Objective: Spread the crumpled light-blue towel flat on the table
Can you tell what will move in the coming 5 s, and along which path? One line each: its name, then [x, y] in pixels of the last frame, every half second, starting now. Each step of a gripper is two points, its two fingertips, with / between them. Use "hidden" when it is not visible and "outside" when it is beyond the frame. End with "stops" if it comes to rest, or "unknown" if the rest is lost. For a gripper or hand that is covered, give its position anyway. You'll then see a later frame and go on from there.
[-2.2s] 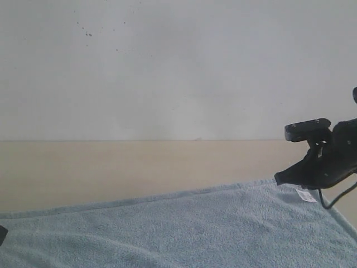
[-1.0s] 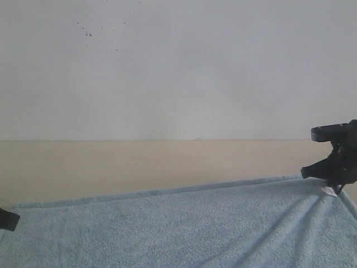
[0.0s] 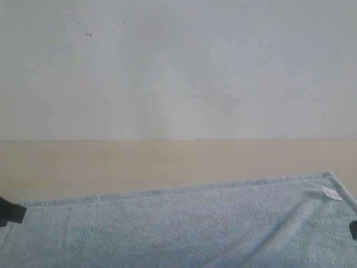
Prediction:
robot's left gripper: [4, 220]/[6, 220] [4, 220]/[6, 220] [4, 219]/[7, 220] [4, 219]/[7, 220] [5, 218]/[7, 219] [5, 218]/[7, 219] [5, 218]/[7, 219] [5, 209]/[8, 209] outside outside outside

